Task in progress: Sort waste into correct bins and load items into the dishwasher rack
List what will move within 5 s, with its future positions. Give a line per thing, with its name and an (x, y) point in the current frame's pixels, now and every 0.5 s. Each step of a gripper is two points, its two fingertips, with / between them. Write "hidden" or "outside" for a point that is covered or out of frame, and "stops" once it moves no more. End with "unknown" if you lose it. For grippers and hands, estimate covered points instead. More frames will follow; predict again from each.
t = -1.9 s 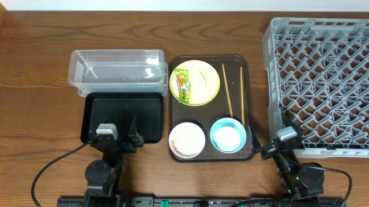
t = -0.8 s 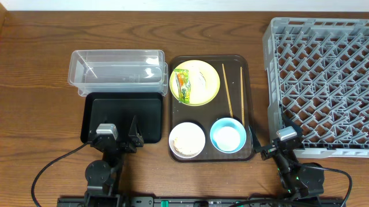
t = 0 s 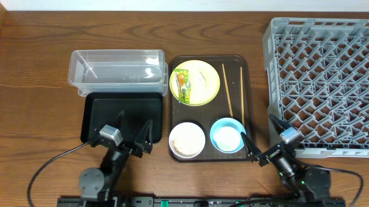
white cup: (227, 138) (227, 138) (227, 138) (227, 138) (227, 138) (227, 137) (217, 123) (210, 120) (205, 120) (211, 119) (268, 115)
robot's left gripper: (125, 108)/(153, 122) (120, 92)/(151, 102) (136, 93)/(162, 99) (181, 116)/(203, 124) (211, 129)/(229, 139) (222, 137)/(225, 139) (221, 123)/(221, 123) (193, 109)/(193, 109) (194, 120)/(194, 120) (194, 117)/(194, 121) (193, 111)/(194, 122)
robot's right gripper: (243, 132)/(269, 116) (250, 121)/(280, 106) (243, 112)/(269, 102) (242, 106)/(268, 100) (241, 104)/(267, 101) (240, 104)/(264, 103) (241, 104)/(266, 103) (228, 123)/(239, 103) (208, 134)/(208, 102) (199, 132)/(200, 112) (256, 105)/(271, 102)

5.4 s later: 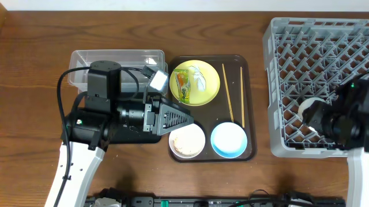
white cup: (313, 112) (302, 130) (296, 137) stops
green snack wrapper: (183, 86) (183, 86) (183, 86) (183, 86) (183, 86) hidden hidden hidden hidden (156, 58) hidden
robot's left gripper: (193, 111)/(194, 122) (193, 111)/(194, 122) (193, 111)/(194, 123) (183, 100)/(196, 105) (179, 97)/(196, 98) (178, 76)/(196, 81) (188, 84)/(205, 90) (184, 89)/(195, 92) (189, 83)/(190, 83) (146, 68)/(147, 68) (159, 66)/(178, 66)
robot's right gripper: (307, 112)/(324, 122) (296, 125)/(313, 135) (287, 121)/(315, 137) (270, 94)/(292, 101) (258, 102)/(280, 104) stops

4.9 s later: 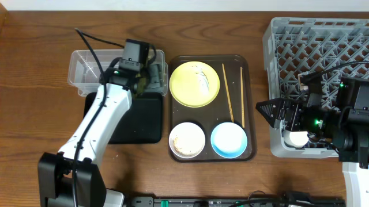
crumpled white tissue: (201, 79) hidden (202, 75) (195, 62) hidden hidden hidden (146, 68) hidden hidden hidden
pale pink bowl: (187, 140) (187, 140) (187, 140) (187, 140) (187, 140) (187, 140) (187, 140) (187, 140) (182, 132) (173, 120) (163, 111)
leftover rice: (186, 142) (186, 142) (186, 142) (186, 142) (186, 142) (186, 142) (186, 142) (186, 142) (180, 135) (172, 122) (161, 115)
robot's left gripper: (147, 68)/(167, 67) (199, 65)/(215, 71) (205, 84)/(212, 86) (204, 74)/(204, 74) (148, 72)/(159, 71) (158, 88)/(177, 89) (194, 121)/(211, 126) (205, 132)/(216, 134) (209, 135)/(210, 135) (209, 124)/(210, 124) (177, 101)/(178, 101)

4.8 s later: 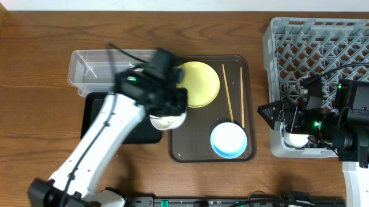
pale pink bowl: (168, 112) (159, 109) (151, 108) (144, 107) (141, 107) (141, 111) (148, 116) (157, 121) (169, 124) (181, 126) (189, 128)
leftover rice: (167, 115) (154, 116) (142, 119) (133, 121) stops
robot's left gripper: (191, 103)/(191, 103) (158, 103)/(159, 103) (143, 97)/(143, 97) (143, 98)/(143, 98) (137, 96)/(137, 96) (138, 99)/(137, 99) (140, 100)/(140, 100) (162, 102)/(163, 102) (204, 123)/(205, 123) (200, 122)/(215, 124) (193, 102)/(218, 108)
robot's right gripper: (259, 107)/(283, 112) (259, 107)/(283, 112) (259, 108)/(283, 112) (259, 108)/(283, 113) (259, 108)/(283, 113) (259, 109)/(283, 113) (259, 108)/(283, 113) (262, 107)/(286, 112) (263, 107)/(288, 112) (263, 108)/(289, 113) (265, 108)/(291, 113)

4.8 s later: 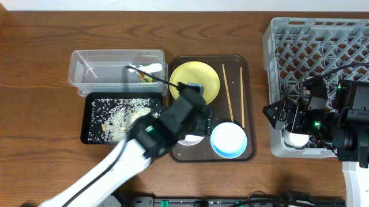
robot's left gripper: (200, 109)/(221, 113) (177, 103)/(205, 111) (126, 82)/(160, 83) (98, 89)/(133, 91) (98, 107)/(129, 108) (100, 114)/(129, 112) (104, 114)/(132, 113) stops
robot's right gripper: (265, 108)/(291, 113) (265, 108)/(291, 113) (265, 108)/(291, 113) (265, 108)/(291, 113) (265, 108)/(291, 113) (265, 108)/(291, 113) (265, 108)/(291, 113) (265, 107)/(291, 113) (246, 116)/(262, 118) (240, 141)/(249, 142) (245, 145)/(245, 145)

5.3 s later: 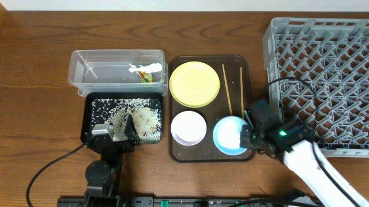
pale pink bowl: (189, 128) (189, 128) (189, 128) (189, 128) (189, 128) (189, 128) (189, 128) (190, 132) (224, 119) (295, 84) hidden
light blue bowl: (232, 136) (287, 99) (326, 87) (345, 81) (326, 87) hidden (300, 112) (300, 112) (300, 112) hidden (300, 112)
robot's right gripper: (249, 136)/(249, 136) (314, 105)/(314, 105) (357, 105)/(357, 105) (357, 97)/(357, 97) (337, 96)/(337, 96) (309, 103)/(319, 105) (215, 111)/(227, 109) (201, 132)/(205, 131) (218, 122)/(218, 122) (327, 96)/(327, 96) outside

